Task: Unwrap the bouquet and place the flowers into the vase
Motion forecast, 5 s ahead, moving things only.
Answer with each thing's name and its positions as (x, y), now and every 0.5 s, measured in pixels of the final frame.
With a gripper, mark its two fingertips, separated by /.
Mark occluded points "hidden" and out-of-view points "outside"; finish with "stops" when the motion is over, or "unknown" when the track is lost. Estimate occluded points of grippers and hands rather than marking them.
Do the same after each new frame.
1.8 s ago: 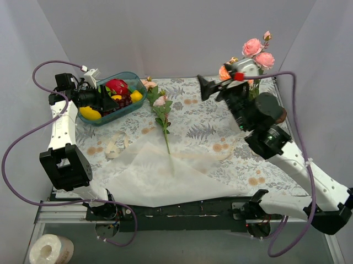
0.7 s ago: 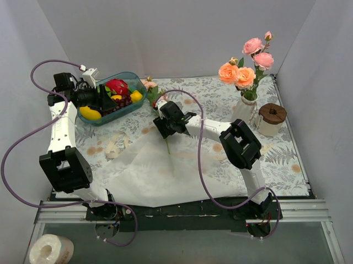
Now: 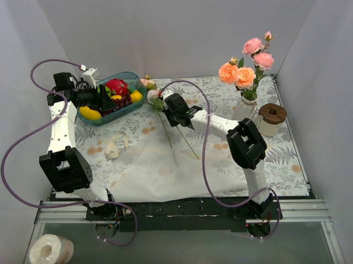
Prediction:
pale pink rose stem: (168, 117) (174, 50) (309, 25) (313, 36) (303, 35) (293, 34) (289, 40) (285, 60) (278, 70) (276, 73) (275, 73)
robot's left gripper: (110, 103)/(116, 105) (110, 103)/(116, 104) (112, 101)/(118, 102) (111, 97)/(120, 100) (110, 96)/(122, 100) (109, 94)/(121, 98) (108, 95)/(120, 99) (109, 96)/(121, 100) (109, 94)/(121, 98) stops
robot's right gripper: (172, 119)/(172, 119) (180, 67)/(180, 67) (282, 40)/(282, 40) (295, 56)/(295, 56) (292, 52)/(292, 52) (281, 51)/(281, 51) (275, 60)/(275, 60) (260, 70)/(279, 74) (237, 97)/(259, 98) (230, 123)/(252, 120) (181, 134)/(198, 124)

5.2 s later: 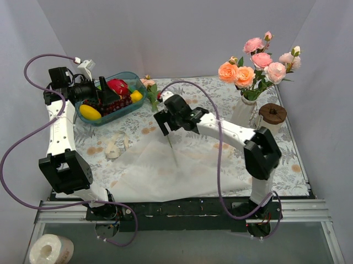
peach rose stem: (158, 112) (158, 112) (159, 111) (161, 109) (159, 76) (201, 42) (279, 27) (281, 29) (271, 39) (264, 51) (257, 63)
robot's right gripper: (163, 129)/(178, 120) (160, 124)/(169, 119) (162, 123)/(166, 120) (167, 120)/(167, 120) (179, 92)/(179, 92) (199, 57)/(199, 57) (266, 49)/(266, 49) (279, 45)/(279, 45) (268, 48)/(268, 48) (260, 70)/(260, 70) (245, 83)/(267, 83)

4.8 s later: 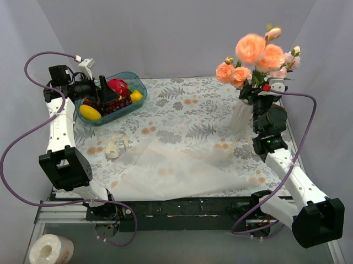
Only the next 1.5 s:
peach rose stem: (259, 59) (255, 69) (254, 74) (253, 73)
robot's right gripper: (248, 78)/(269, 79) (244, 89)/(267, 89) (243, 101)/(266, 101) (239, 107)/(259, 109)

